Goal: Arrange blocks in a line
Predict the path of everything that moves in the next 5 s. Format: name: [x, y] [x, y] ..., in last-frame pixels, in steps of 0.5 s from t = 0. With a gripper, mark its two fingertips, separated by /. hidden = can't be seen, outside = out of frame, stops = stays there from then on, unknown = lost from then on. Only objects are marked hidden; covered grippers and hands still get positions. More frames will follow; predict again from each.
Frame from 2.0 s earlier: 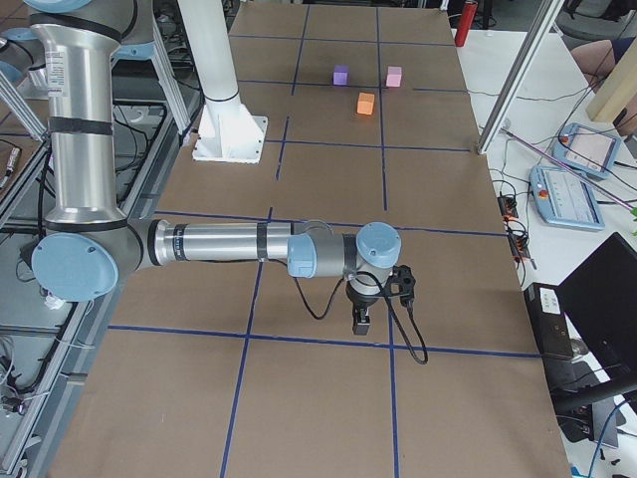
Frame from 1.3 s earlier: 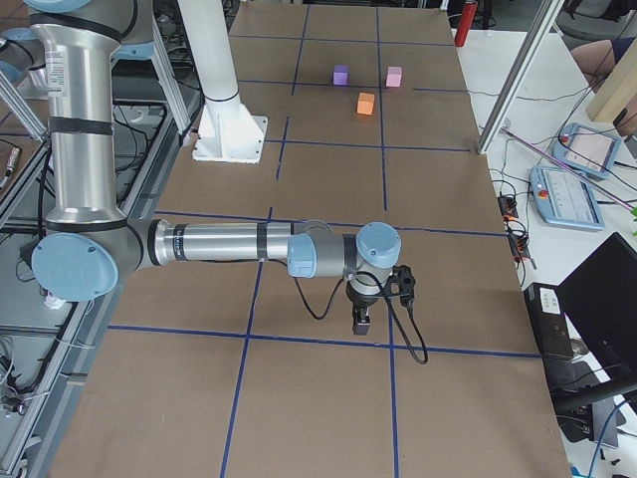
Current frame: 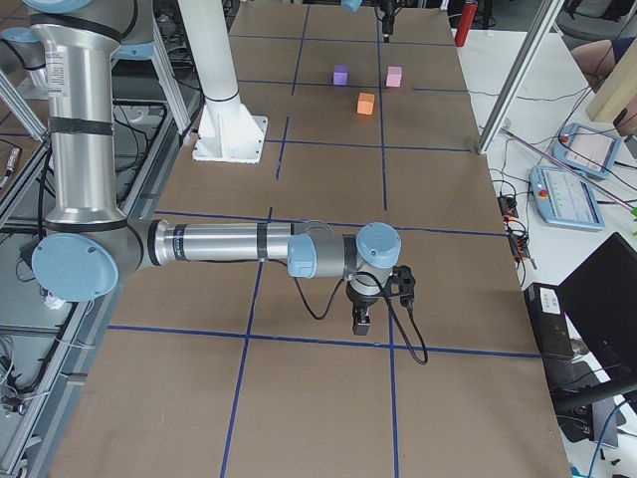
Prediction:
orange block: [365, 104] [365, 104] [365, 104] [365, 104] [365, 104] [365, 104] [366, 102] [369, 97] [370, 89] [368, 79] [367, 68]
robot's left gripper: [384, 42]/[381, 50] [375, 77]/[371, 85] [364, 90]/[360, 99] [367, 90]/[362, 101] [367, 91]/[363, 103] [364, 96]/[360, 109] [362, 100]/[358, 112] [363, 100]/[361, 108] [372, 77]/[370, 84] [369, 58]/[368, 64] [364, 61]/[362, 67]

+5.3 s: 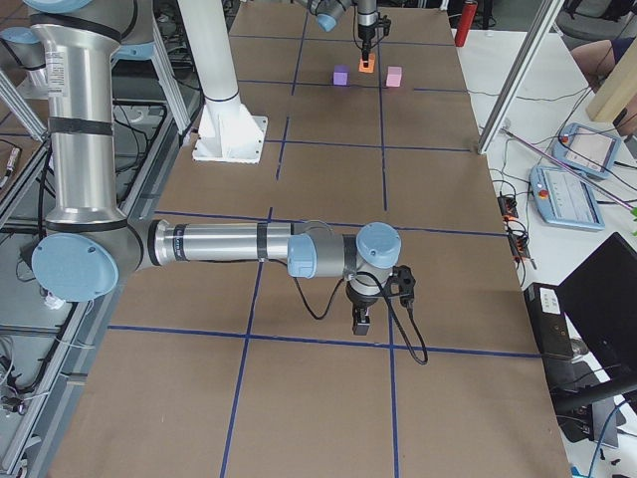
orange block: [366, 63] [367, 67] [367, 71] stops
robot's left gripper: [361, 65]/[360, 71] [362, 71]/[361, 76] [362, 75]/[362, 81] [362, 76]/[362, 82] [362, 76]/[361, 82] [362, 75]/[362, 81] [363, 70]/[363, 81] [367, 54]/[366, 63] [373, 32]/[373, 42] [378, 13]/[373, 22] outside/[374, 2]

